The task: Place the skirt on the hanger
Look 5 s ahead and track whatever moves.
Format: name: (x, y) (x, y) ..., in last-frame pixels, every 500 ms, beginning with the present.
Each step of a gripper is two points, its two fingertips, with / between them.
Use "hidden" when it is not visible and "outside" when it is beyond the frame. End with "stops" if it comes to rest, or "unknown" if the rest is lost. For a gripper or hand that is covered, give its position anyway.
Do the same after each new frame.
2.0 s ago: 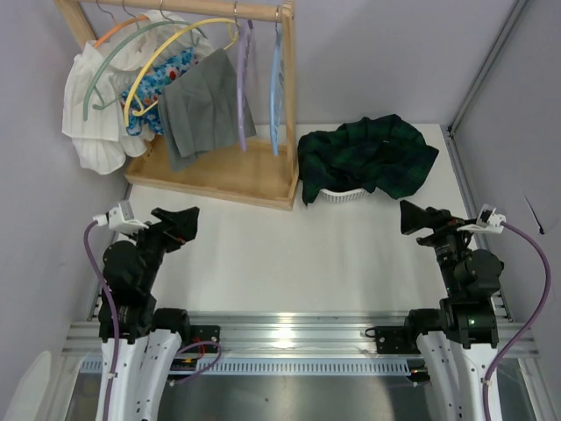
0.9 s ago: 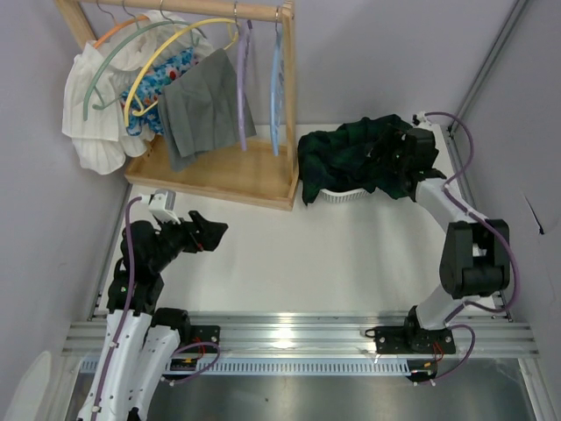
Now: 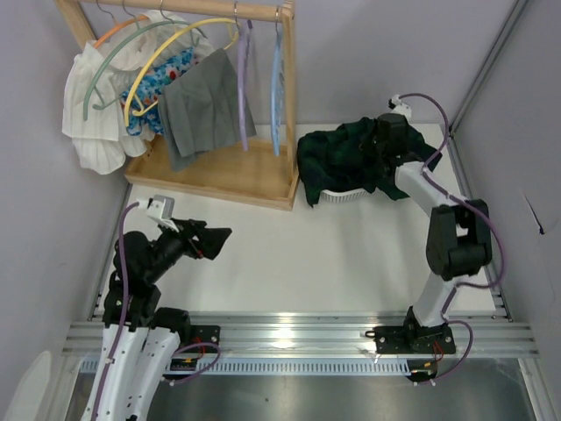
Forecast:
dark green plaid skirt: (366, 159) (351, 175) (332, 224) (331, 231) (328, 240) (328, 239) (327, 235) (325, 226) (321, 224) stops
white perforated basket: (360, 167) (359, 163) (352, 186) (352, 188) (352, 188) (352, 188) (353, 188) (353, 191) (350, 198) stops
robot's left gripper: (207, 223)/(230, 228) (216, 211)/(238, 224) (253, 239)/(276, 258) (231, 256)/(257, 261) (277, 281)/(306, 286) (307, 302)/(336, 310) (305, 290)/(305, 290) (261, 228)/(261, 228) (263, 224)/(263, 224) (260, 222)/(260, 222) (268, 229)/(268, 229)
robot's right gripper: (365, 139)/(365, 139) (367, 143)/(367, 143) (301, 246)/(301, 246) (293, 241)/(316, 242) (331, 228)/(360, 232) (369, 243)/(397, 253) (361, 250)/(388, 260) (322, 264)/(344, 251) (280, 249)/(309, 235) (294, 231)/(320, 225) (341, 217)/(341, 217)

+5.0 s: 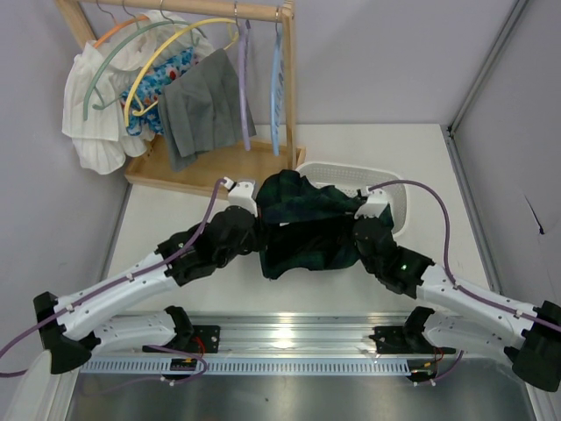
dark green plaid skirt: (317, 224) (310, 225) (309, 224) (308, 222) (322, 193) (332, 171) (300, 207) (301, 242) (295, 247) (276, 222) (280, 250)
light blue hanger: (277, 88) (277, 88) (277, 88) (277, 88) (278, 87) (284, 84) (286, 80) (286, 84) stops
robot's left gripper: (267, 228)/(267, 228) (247, 264)/(267, 261) (256, 287)/(280, 277) (270, 283)/(270, 283) (240, 174)/(240, 174) (226, 131)/(226, 131) (216, 166)/(216, 166) (219, 214)/(219, 214) (200, 226)/(200, 226) (186, 185)/(186, 185) (212, 224)/(212, 224)
robot's right gripper: (340, 217)/(340, 217) (339, 202)/(339, 202) (334, 200)/(334, 200) (341, 200)/(341, 200) (379, 138)/(379, 138) (409, 98)/(409, 98) (378, 156)/(378, 156) (360, 211)/(360, 211) (341, 219)/(341, 219) (342, 170)/(343, 170) (348, 221)/(348, 221)

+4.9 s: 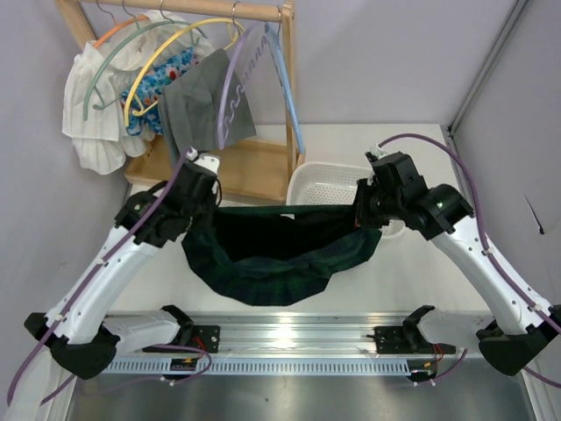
white perforated basket: (347, 200) (347, 200) (347, 200) (354, 183) (363, 163) stops
robot's left gripper: (206, 218)/(206, 218) (213, 241)/(213, 241) (218, 237)/(218, 237) (219, 236)/(219, 236) (220, 235)/(220, 235) (223, 233)/(223, 233) (226, 232)/(226, 232) (226, 231)/(226, 231) (224, 231)/(224, 231) (219, 230)/(219, 230) (225, 196)/(225, 196)
robot's right gripper: (348, 220)/(348, 220) (346, 216)/(372, 223) (398, 191)/(424, 207) (408, 200)/(409, 200) (410, 176)/(419, 181) (384, 136)/(414, 146) (323, 194)/(354, 196) (325, 204)/(352, 207) (330, 220)/(349, 221) (348, 219)/(348, 219) (369, 193)/(369, 193)

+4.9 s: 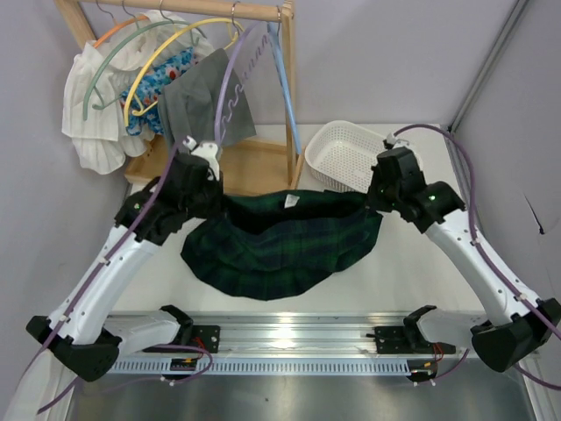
dark green plaid skirt: (280, 241) (286, 245) (290, 247) stops
purple hanger: (237, 80) (237, 80) (237, 80) (237, 80) (237, 80) (239, 79) (236, 78) (227, 76) (207, 77) (189, 78) (200, 79)
light blue hanger: (284, 85) (284, 85) (284, 85) (284, 85) (284, 85) (283, 85) (284, 85) (277, 85) (273, 78) (272, 70) (270, 72)
robot's left gripper: (225, 205)/(225, 205) (236, 228)/(236, 228) (215, 193)/(246, 203) (184, 97)/(225, 108) (221, 82)/(252, 92) (221, 83)/(246, 91) (227, 98)/(237, 101) (226, 87)/(228, 87) (208, 86)/(210, 86) (182, 86)/(185, 86) (200, 83)/(202, 83)
robot's right gripper: (368, 198)/(368, 198) (375, 207)/(375, 207) (377, 205)/(377, 205) (374, 200)/(374, 200) stops

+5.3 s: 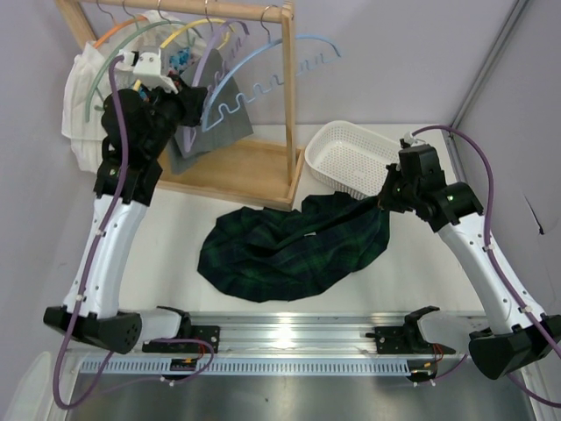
dark green plaid skirt: (294, 248) (294, 248) (294, 247) (295, 247) (296, 248) (297, 248) (300, 249) (302, 249) (302, 250) (303, 250) (309, 250)
purple hanger: (209, 82) (186, 145) (196, 214) (246, 258) (256, 251) (262, 245) (270, 245) (279, 235) (278, 221) (291, 239) (303, 244)
light blue hanger: (268, 74) (273, 79) (281, 82) (272, 87) (268, 80) (268, 77) (266, 82) (270, 86) (277, 85) stops
robot's left gripper: (203, 88)/(205, 88) (161, 143)/(163, 144) (166, 239)/(168, 240) (203, 282)/(204, 284) (221, 260)/(222, 261) (230, 255)/(231, 256) (244, 246)/(245, 248) (265, 236)/(266, 238) (256, 222)/(257, 224) (273, 242)/(274, 243) (287, 247)/(288, 249)
robot's right gripper: (379, 199)/(379, 199) (375, 196)/(375, 196) (370, 193)/(370, 193) (376, 189)/(376, 189) (373, 204)/(373, 204) (375, 204)/(375, 204) (369, 199)/(369, 199) (369, 209)/(369, 209) (374, 218)/(374, 218) (371, 209)/(371, 209) (372, 203)/(372, 203)

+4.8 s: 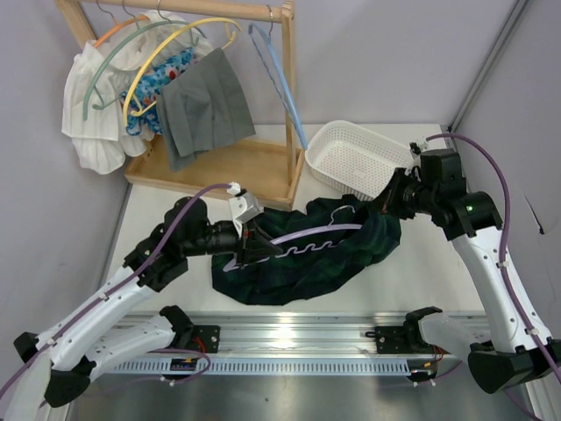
dark green plaid skirt: (303, 250) (316, 251) (320, 253) (322, 253) (326, 255) (329, 255) stops
purple hanger: (297, 241) (311, 246) (309, 246) (315, 250) (321, 255) (323, 254) (324, 253) (324, 253) (326, 253) (331, 257) (332, 258)
light blue hanger: (280, 83) (280, 85) (274, 87) (273, 87) (269, 88) (267, 86) stops
robot's left gripper: (281, 248)/(282, 250) (299, 252)/(300, 253) (295, 254)/(295, 256) (303, 259)/(304, 261) (305, 261)/(305, 262) (305, 263)/(306, 265) (309, 263)/(310, 265) (310, 262)/(310, 263) (313, 258)/(314, 260) (317, 263)/(318, 264) (284, 240)/(304, 254)
robot's right gripper: (371, 205)/(371, 205) (374, 200)/(374, 200) (370, 220)/(370, 220) (362, 224)/(368, 225) (357, 224)/(384, 222) (374, 209)/(406, 215) (368, 231)/(396, 224) (348, 230)/(372, 218) (333, 230)/(352, 221) (345, 222)/(349, 221) (359, 221)/(361, 220)

